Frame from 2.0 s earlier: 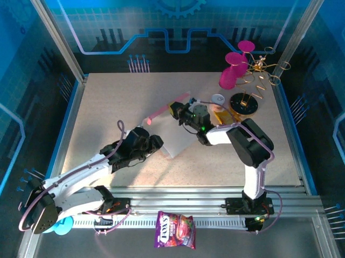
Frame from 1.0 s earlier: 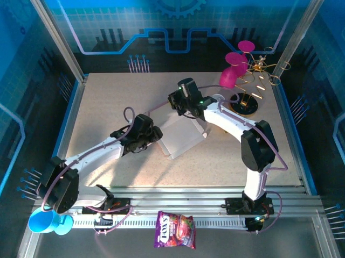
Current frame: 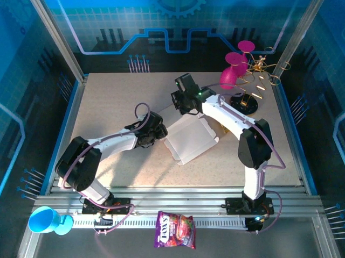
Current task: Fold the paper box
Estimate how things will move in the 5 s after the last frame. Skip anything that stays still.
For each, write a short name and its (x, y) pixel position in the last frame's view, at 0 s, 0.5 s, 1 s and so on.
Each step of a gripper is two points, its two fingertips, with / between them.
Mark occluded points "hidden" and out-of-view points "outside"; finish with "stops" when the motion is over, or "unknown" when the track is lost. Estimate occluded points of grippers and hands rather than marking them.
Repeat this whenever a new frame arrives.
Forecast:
pink and white paper box: (184, 131) (181, 125) (181, 123) (182, 124) (182, 123) (182, 123) (181, 123) (181, 123) (183, 124) (184, 126) (180, 125)
robot's left gripper: (154, 136)/(163, 132) (151, 137)/(161, 130) (155, 129)/(164, 125) (158, 125)/(168, 122) (156, 123)/(167, 121) (153, 121)/(165, 119) (160, 119)/(166, 118) (157, 117)/(162, 116) (153, 120)/(163, 118) (154, 123)/(164, 121) (135, 107)/(146, 102)
robot's right gripper: (175, 103)/(175, 103) (178, 93)/(178, 94) (182, 97)/(183, 98) (185, 97)/(185, 98) (185, 97)/(185, 98) (186, 96)/(186, 97) (185, 96)/(185, 96) (184, 97)/(184, 97) (184, 97)/(184, 97) (184, 97)/(184, 98) (181, 98)/(181, 98)

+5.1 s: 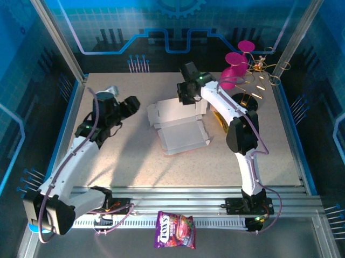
pink and white paper box: (180, 125) (171, 126) (170, 121) (170, 116) (172, 116) (174, 116) (173, 115) (173, 115) (173, 115) stops
robot's left gripper: (126, 107)/(137, 101) (127, 123)/(132, 119) (131, 125)/(135, 123) (136, 129)/(139, 128) (141, 127)/(145, 127) (144, 128)/(150, 128) (148, 127)/(154, 128) (150, 124)/(156, 125) (150, 123)/(156, 124) (151, 120)/(155, 120) (152, 118)/(154, 118)
robot's right gripper: (179, 99)/(179, 99) (166, 101)/(166, 102) (164, 99)/(164, 99) (164, 99)/(164, 99) (164, 99)/(164, 99) (164, 99)/(164, 99) (165, 99)/(165, 99) (165, 99)/(165, 99) (165, 99)/(165, 99) (166, 98)/(166, 98) (167, 96)/(167, 96)

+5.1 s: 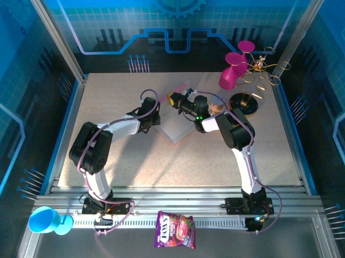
pink and white paper box: (175, 112) (175, 112) (174, 114) (173, 117) (170, 116) (171, 118) (174, 120) (176, 122) (177, 122) stops
robot's left gripper: (152, 117)/(153, 117) (151, 116)/(153, 116) (151, 116)/(152, 116) (151, 114)/(151, 114) (142, 115)/(143, 115) (144, 115)/(145, 115) (148, 121)/(149, 121) (149, 120)/(150, 120) (150, 118)/(150, 118) stops
robot's right gripper: (167, 96)/(167, 96) (168, 95)/(168, 96) (168, 95)/(168, 96) (171, 93)/(171, 100) (179, 80)/(180, 88) (191, 72)/(195, 77) (189, 84)/(194, 88) (189, 91)/(194, 94) (190, 91)/(195, 95) (190, 93)/(191, 94) (191, 90)/(196, 97)

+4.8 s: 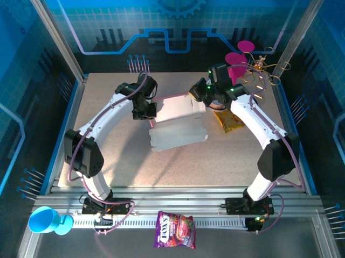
pink and white paper box: (178, 120) (178, 120) (178, 119) (179, 118) (179, 117) (178, 117) stops
robot's right gripper: (190, 93)/(190, 93) (213, 102)/(216, 106) (207, 119)/(208, 121) (203, 113)/(204, 116) (197, 111)/(199, 116) (194, 113)/(195, 116) (193, 112)/(195, 116) (209, 94)/(214, 97) (205, 93)/(212, 91) (202, 96)/(203, 96) (194, 99)/(195, 98)

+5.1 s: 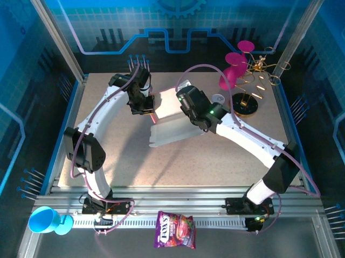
pink and white paper box: (178, 114) (180, 115) (183, 117) (182, 116) (182, 117) (182, 116) (182, 115) (184, 114) (187, 113) (189, 111) (189, 111)
robot's left gripper: (151, 114)/(152, 113) (155, 113)/(156, 113) (159, 114)/(160, 114) stops
robot's right gripper: (194, 98)/(195, 98) (198, 94)/(208, 88) (217, 96)/(218, 97) (212, 100)/(213, 100) (205, 101)/(207, 100) (200, 102)/(204, 100) (197, 103)/(203, 99) (199, 102)/(202, 100) (201, 100)/(205, 98) (204, 96)/(206, 95) (205, 95)/(206, 94)

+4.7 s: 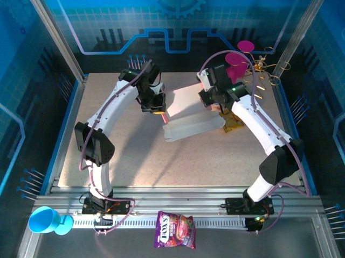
pink and white paper box: (190, 111) (189, 112) (188, 112) (185, 113) (181, 115) (183, 119) (182, 120) (181, 121) (180, 121) (179, 123) (179, 124)
robot's left gripper: (162, 113)/(163, 113) (161, 113)/(162, 113) (161, 113)/(162, 113) (160, 113)/(161, 113) (156, 112)/(157, 111) (156, 116)/(163, 115) (152, 120)/(161, 118) (155, 122)/(163, 119) (160, 122)/(162, 121) (158, 121)/(158, 120) (157, 121)/(158, 121)
robot's right gripper: (205, 95)/(207, 94) (205, 94)/(206, 94) (206, 96)/(207, 96) (205, 96)/(206, 96) (202, 98)/(202, 98) (200, 101)/(201, 101) (200, 103)/(201, 103) (200, 104)/(201, 104) (199, 105)/(200, 105) stops

